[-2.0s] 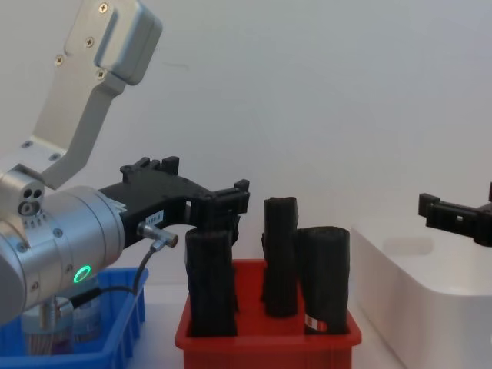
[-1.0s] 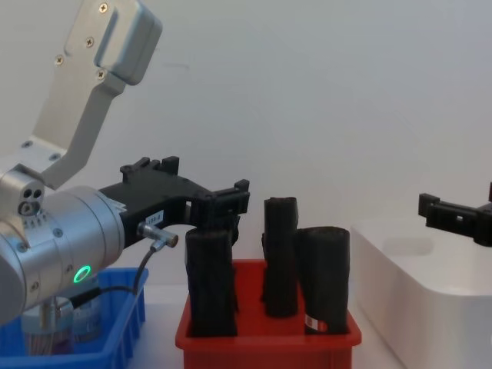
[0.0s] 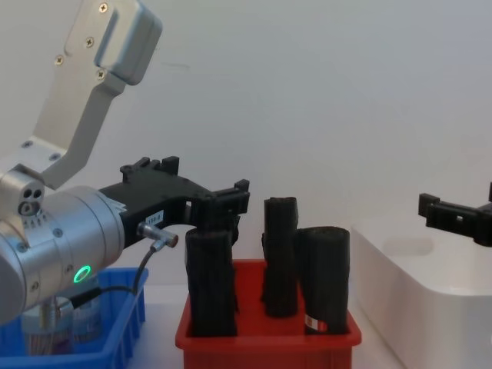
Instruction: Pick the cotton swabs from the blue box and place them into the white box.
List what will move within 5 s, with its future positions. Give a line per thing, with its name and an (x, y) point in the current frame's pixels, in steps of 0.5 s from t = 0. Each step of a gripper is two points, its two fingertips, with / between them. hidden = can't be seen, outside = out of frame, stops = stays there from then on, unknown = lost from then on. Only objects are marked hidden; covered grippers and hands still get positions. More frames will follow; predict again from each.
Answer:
black garbage bag roll with red label: (324, 300) (324, 300) (324, 300) (324, 300) (324, 300) (324, 300) (324, 300) (323, 300) (320, 300) (321, 275) (330, 221)
right gripper: (425, 204)/(490, 192) (425, 204)/(490, 192) (422, 205)/(489, 192) (408, 207)/(476, 194) (375, 224)/(436, 212) (335, 244)/(391, 228) (301, 257)/(355, 238) (284, 264)/(336, 243) (288, 262)/(330, 245) (292, 233)/(331, 219) (306, 174)/(345, 163)

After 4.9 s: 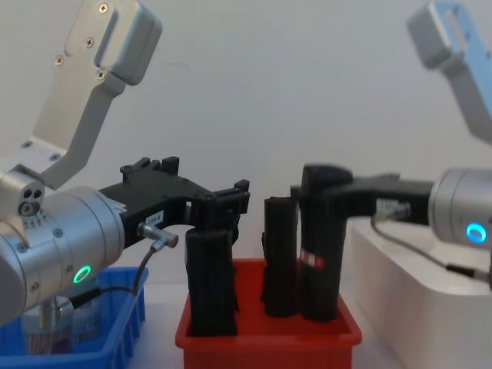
black garbage bag roll with red label: (323, 242) (361, 137) (433, 105) (461, 151) hidden hidden hidden hidden hidden hidden hidden
left gripper: (242, 188)/(171, 165) (242, 188)/(171, 165) (242, 188)/(171, 165) (242, 188)/(171, 165) (242, 188)/(171, 165) (188, 188)/(115, 162) (124, 199)/(62, 173) (53, 217)/(10, 192) (80, 227)/(15, 201) (109, 255)/(44, 228) (105, 280)/(43, 252)
right gripper: (297, 195)/(335, 183) (342, 88)/(382, 83) (417, 57)/(460, 54) (442, 103)/(484, 99) (430, 121)/(490, 115) (429, 126)/(490, 118) stops

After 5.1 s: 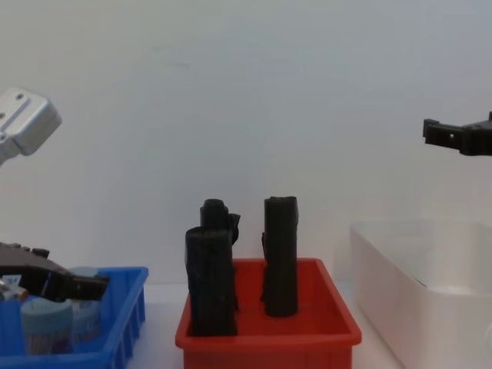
cotton swab jar with light blue lid: (48, 335) (48, 335) (48, 335) (48, 335) (49, 335) (49, 335) (50, 335) (58, 323) (66, 311) (75, 252) (88, 211)
left gripper: (103, 284)/(42, 256) (85, 298)/(22, 273) (80, 306)/(15, 288) (75, 315)/(10, 301) (74, 319)/(13, 307) (78, 321)/(25, 310) (81, 323)/(37, 313) (88, 309)/(43, 299) (94, 296)/(49, 284) (107, 237)/(60, 224) (121, 198)/(73, 185)
right gripper: (429, 128)/(490, 121) (429, 128)/(490, 121) (429, 128)/(490, 121) (429, 128)/(490, 121) (429, 128)/(490, 121) (429, 128)/(490, 121) (429, 128)/(490, 121) (429, 128)/(490, 121) (429, 128)/(490, 121) (425, 129)/(489, 121) (408, 132)/(472, 121)

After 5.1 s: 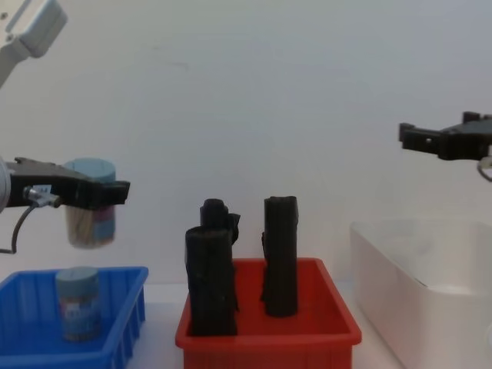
cotton swab jar with light blue lid: (90, 203) (104, 185) (119, 167) (140, 141) (163, 129) (174, 129) (178, 132) (182, 135) (186, 137) (191, 134) (189, 133)
left gripper: (124, 190)/(75, 178) (137, 171)/(89, 160) (151, 152)/(102, 143) (172, 125)/(122, 117) (195, 112)/(144, 104) (206, 112)/(156, 104) (211, 115)/(160, 107) (215, 118)/(164, 110) (219, 120)/(168, 112) (224, 117)/(172, 108) (222, 115)/(171, 106)
right gripper: (404, 132)/(469, 121) (348, 145)/(406, 128) (291, 159)/(344, 136) (274, 165)/(325, 139) (268, 168)/(319, 137) (250, 177)/(302, 143) (229, 188)/(281, 153) (208, 192)/(262, 158) (190, 194)/(245, 158) (175, 194)/(231, 159) (164, 191)/(220, 158)

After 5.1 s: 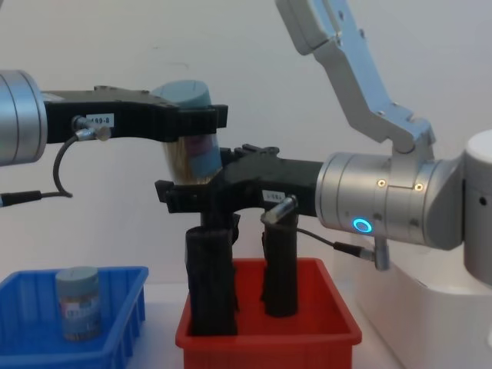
cotton swab jar with light blue lid: (188, 132) (187, 131) (187, 131) (202, 138) (243, 148) (314, 156) (384, 162) (438, 169) (490, 176) (490, 160) hidden
right gripper: (161, 191)/(218, 158) (163, 187)/(211, 159) (165, 183)/(206, 160) (180, 188)/(220, 165) (222, 195)/(261, 174) (293, 198)/(334, 182) (362, 199)/(400, 189) (418, 201)/(446, 193) (475, 203)/(490, 198) (447, 184)/(481, 184) (419, 169)/(454, 172)

